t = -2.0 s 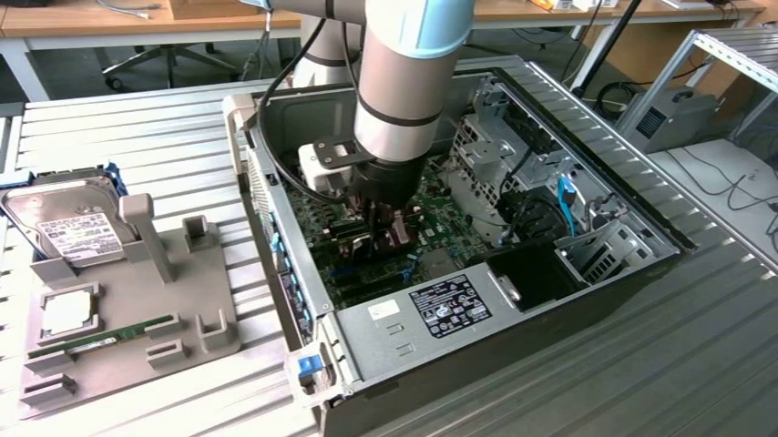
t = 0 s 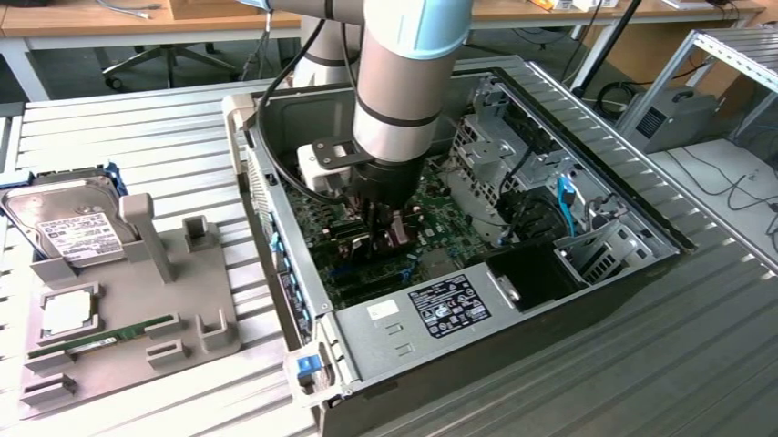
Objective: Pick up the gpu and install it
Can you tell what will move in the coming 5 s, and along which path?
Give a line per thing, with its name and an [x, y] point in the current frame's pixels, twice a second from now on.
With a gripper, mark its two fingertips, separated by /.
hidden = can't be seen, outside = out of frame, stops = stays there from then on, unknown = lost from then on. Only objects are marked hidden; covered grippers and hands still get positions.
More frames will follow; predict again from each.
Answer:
gripper: [368, 238]/[373, 249] [367, 238]/[372, 249] [367, 239]/[371, 249] [367, 239]/[371, 249] [366, 236]/[372, 251] [365, 234]/[374, 253] [366, 230]/[374, 249] [367, 222]/[375, 241] [367, 217]/[376, 236] [368, 210]/[377, 229] [369, 203]/[378, 223]

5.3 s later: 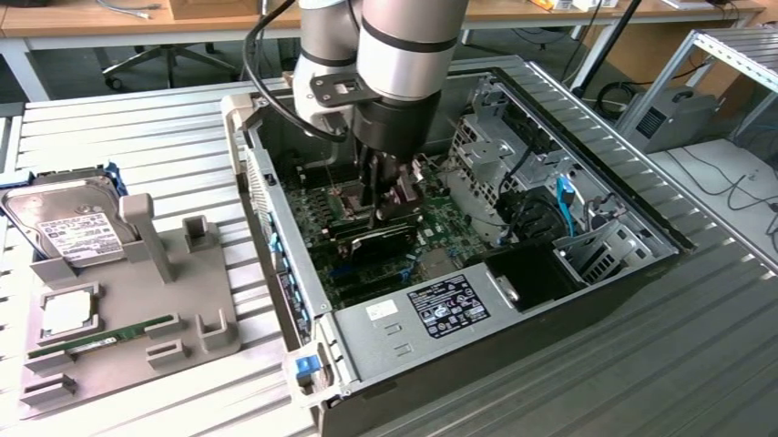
gripper: [369, 200]/[379, 220] [370, 200]/[379, 219] [370, 200]/[379, 219] [370, 200]/[379, 219] [373, 207]/[375, 212] [374, 210]/[374, 210] [374, 210]/[374, 210] [373, 217]/[373, 217] stops

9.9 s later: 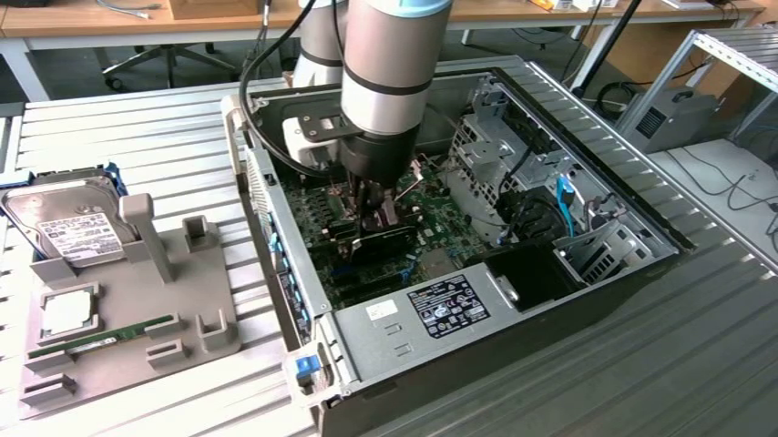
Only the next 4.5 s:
gripper: [362, 228]/[362, 229] [362, 228]/[362, 229] [362, 228]/[362, 229] [361, 228]/[361, 229] [360, 229]/[360, 229] [361, 227]/[362, 228] [371, 223]/[371, 223] [372, 219]/[372, 220] [374, 213]/[374, 213] [374, 210]/[374, 211]

